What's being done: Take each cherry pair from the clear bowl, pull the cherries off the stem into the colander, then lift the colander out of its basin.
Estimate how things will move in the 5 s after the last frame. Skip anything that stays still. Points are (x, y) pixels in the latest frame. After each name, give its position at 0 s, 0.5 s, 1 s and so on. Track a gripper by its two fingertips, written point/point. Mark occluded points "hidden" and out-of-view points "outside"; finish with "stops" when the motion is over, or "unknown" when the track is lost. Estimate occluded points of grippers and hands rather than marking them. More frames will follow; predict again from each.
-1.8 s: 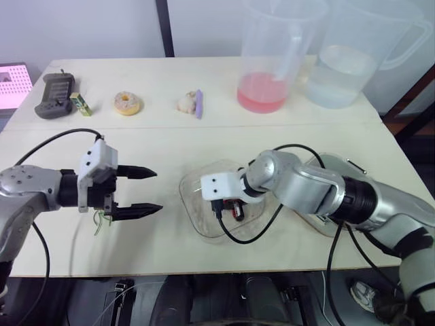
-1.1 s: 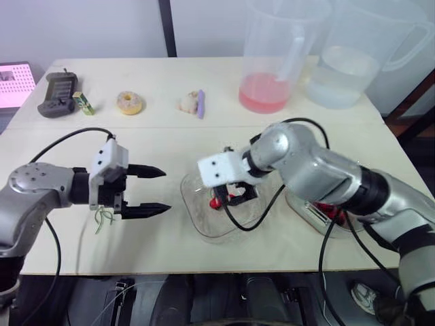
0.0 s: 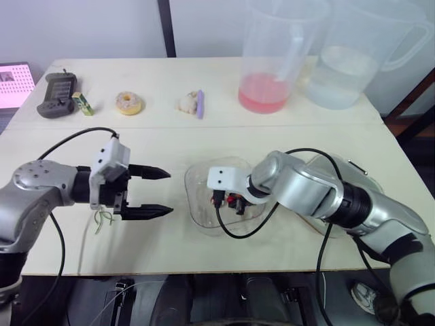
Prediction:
red cherry: (232, 200) (233, 180) (239, 140) (243, 123) (236, 130) (234, 129) (238, 130) (243, 142) (245, 148) (279, 156) (321, 171)
red cherry: (216, 200) (216, 181) (221, 142) (225, 130) (219, 138) (217, 138) (219, 139) (221, 150) (221, 156) stops
green forked cherry stem: hidden hidden (222, 124) (226, 113) (218, 124) (215, 124) (216, 125) (219, 135) (220, 141) (222, 142) (224, 143)
left gripper: (171, 176)/(173, 210) (171, 166)/(175, 198) (181, 132)/(188, 160) (201, 104)/(212, 128) (218, 107)/(227, 124) (225, 114)/(228, 119) (230, 118)/(230, 120) (234, 128)/(234, 130) (235, 134)/(235, 137) stops
right gripper: (231, 194)/(229, 206) (229, 173)/(229, 187) (232, 132)/(233, 147) (236, 116)/(238, 130) (228, 122)/(234, 136) (228, 119)/(233, 140) (245, 111)/(241, 147) (247, 123)/(237, 159) (237, 139)/(233, 159) (270, 151)/(267, 161) (300, 154)/(296, 167)

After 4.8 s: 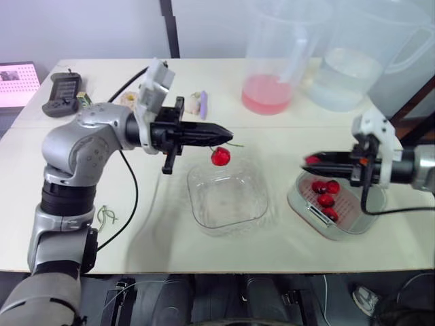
red cherry: (313, 163) (333, 184) (354, 205) (357, 206) (353, 204) (351, 202) (350, 201) (349, 200) (346, 198) stops
red cherry: (220, 156) (222, 156) (224, 156) (224, 155) (224, 155) (239, 163) (262, 169) (318, 179) (332, 199) (327, 207) (327, 209)
green forked cherry stem: (223, 143) (225, 143) (227, 143) (227, 142) (228, 141) (231, 142) (233, 143) (232, 144) (222, 142) (183, 162) (128, 196)
red cherry: (326, 200) (320, 202) (315, 203) (312, 204) stops
left gripper: (232, 134)/(232, 137) (234, 134)/(234, 137) (237, 134)/(237, 137) (237, 132)/(237, 135) (237, 132)/(237, 134) (239, 133)/(239, 136) (240, 134)/(240, 136) (238, 134)/(238, 136) (228, 132)/(228, 135) (185, 152)/(188, 155) (124, 187)/(131, 190)
right gripper: (304, 158)/(302, 167) (293, 147)/(288, 166) (281, 136)/(274, 166) (226, 136)/(218, 168) (216, 146)/(212, 163) (234, 157)/(230, 170) (257, 164)/(254, 174) (314, 173)/(309, 186) (329, 151)/(323, 174) (303, 131)/(300, 165) (269, 133)/(272, 172)

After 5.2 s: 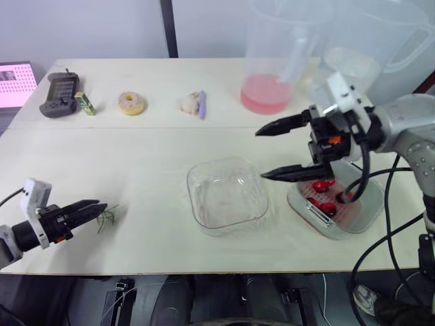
red cherry: (328, 209) (328, 210) (330, 210) (330, 211) (330, 211) (330, 210) (329, 208) (326, 206) hidden hidden (343, 191)
pale green colander: (338, 195) (338, 195) (340, 196) (342, 197) (343, 198) (343, 198) (343, 198) (340, 197) (348, 193) (351, 188) (353, 183)
red cherry: (320, 186) (321, 188) (323, 190) (326, 192) (327, 193) (328, 193) (328, 193) hidden hidden hidden (341, 178)
red cherry: (328, 181) (324, 179) (325, 179) (325, 181) (325, 182) (325, 182) (324, 183) hidden (329, 176) (331, 172) (334, 167)
left gripper: (100, 201)/(108, 204) (74, 194)/(90, 197) (174, 132)/(180, 164) (224, 127)/(221, 162) (225, 135)/(222, 169) (218, 145)/(217, 179) (212, 147)/(215, 181) (210, 145)/(212, 178) (214, 141)/(215, 176) (217, 141)/(218, 176) (220, 141)/(220, 176)
right gripper: (256, 134)/(260, 175) (261, 145)/(266, 185) (288, 144)/(280, 179) (394, 198)/(362, 217) (386, 200)/(356, 224) (357, 199)/(335, 230) (329, 202)/(318, 225) (319, 205)/(311, 217) (325, 203)/(320, 211) (330, 201)/(326, 208) (335, 199)/(330, 205)

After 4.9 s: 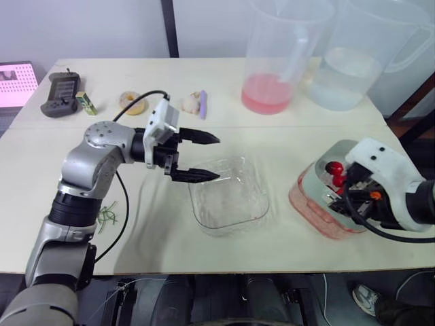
red cherry: hidden hidden (314, 123) (302, 124) (313, 135) (344, 153) (357, 160) (325, 148) (290, 137) (285, 140) (281, 142)
red cherry: (342, 192) (345, 184) (324, 157) (297, 143) hidden hidden hidden hidden hidden hidden hidden
pale green colander: (352, 185) (355, 176) (328, 144) (298, 127) (308, 135) (336, 146) (345, 149) (313, 136) (280, 129) (275, 134) (269, 139)
red cherry: (340, 180) (343, 171) (317, 144) (287, 133) (296, 143) (325, 154) (339, 156) (313, 146) (279, 139) (275, 143) (271, 146)
red cherry: (334, 168) (336, 160) (307, 133) (276, 121) (287, 129) (318, 138) (332, 148) (325, 156) hidden hidden hidden
red cherry: hidden hidden (294, 145) (283, 149) hidden hidden hidden hidden hidden hidden hidden
left gripper: (220, 141)/(220, 176) (217, 140)/(217, 174) (193, 146)/(200, 179) (171, 154)/(184, 186) (172, 155)/(186, 187) (183, 152)/(193, 184) (192, 150)/(198, 183) (194, 150)/(199, 182) (186, 149)/(193, 180) (175, 147)/(184, 176) (163, 145)/(175, 171)
right gripper: (334, 200)/(329, 206) (338, 194)/(333, 200) (320, 167)/(316, 173) (295, 152)/(292, 159) (303, 158)/(300, 164) (329, 166)/(324, 172) (334, 168)/(329, 175) (302, 158)/(297, 164) (285, 144)/(279, 154) (311, 135)/(301, 153) (338, 126)/(323, 153)

